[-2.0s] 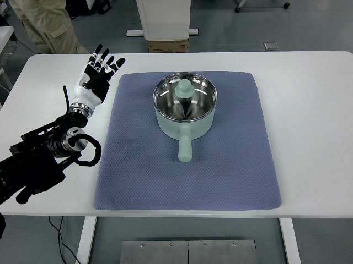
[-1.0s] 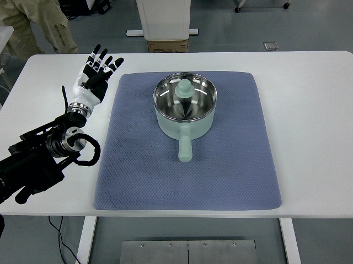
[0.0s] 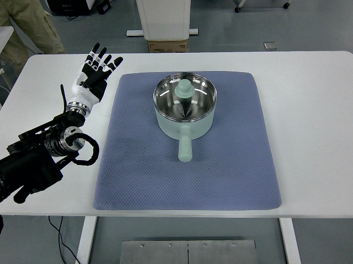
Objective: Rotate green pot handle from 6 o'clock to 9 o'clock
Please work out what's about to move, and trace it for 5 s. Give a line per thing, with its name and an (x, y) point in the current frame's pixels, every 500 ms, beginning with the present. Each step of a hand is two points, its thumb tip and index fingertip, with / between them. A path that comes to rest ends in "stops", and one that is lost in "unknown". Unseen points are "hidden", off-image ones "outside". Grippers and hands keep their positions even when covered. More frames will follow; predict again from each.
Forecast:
black and white robot hand: (121, 58)/(98, 44) (116, 53)/(93, 36) (124, 46)/(103, 21) (141, 48)/(124, 10) (153, 70)/(149, 18) (163, 95)/(174, 30) (172, 123)/(202, 52) (174, 154)/(219, 92) (174, 180)/(231, 135) (166, 187)/(226, 156) (168, 188)/(227, 163)

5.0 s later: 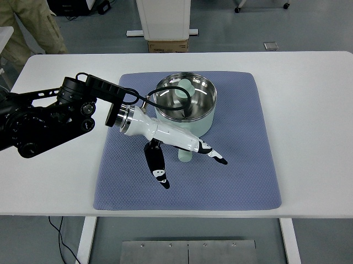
green pot with lid: (185, 110) (185, 110) (184, 111) (181, 111) (180, 110) (179, 109) (177, 108) (176, 106) (174, 105) stops
black and white robot hand: (168, 188)/(227, 163) (162, 185)/(218, 167) (152, 182)/(208, 168) (139, 177)/(195, 168) (131, 169)/(185, 164) (122, 161)/(175, 160) (114, 153)/(165, 156) (105, 149)/(156, 150) (97, 143)/(147, 143) (92, 137)/(143, 136) (93, 136)/(143, 135)

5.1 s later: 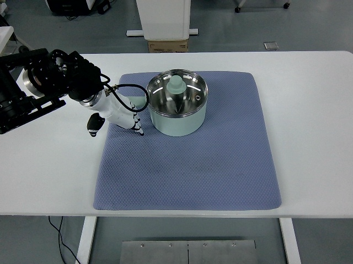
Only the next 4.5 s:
black and white robot hand: (93, 136)/(143, 135) (115, 163)/(169, 163) (159, 167)/(216, 142) (170, 131)/(209, 93) (154, 71)/(161, 35) (137, 38)/(121, 6) (120, 48)/(97, 22) (112, 54)/(87, 33) (112, 58)/(88, 39) (113, 62)/(88, 44)

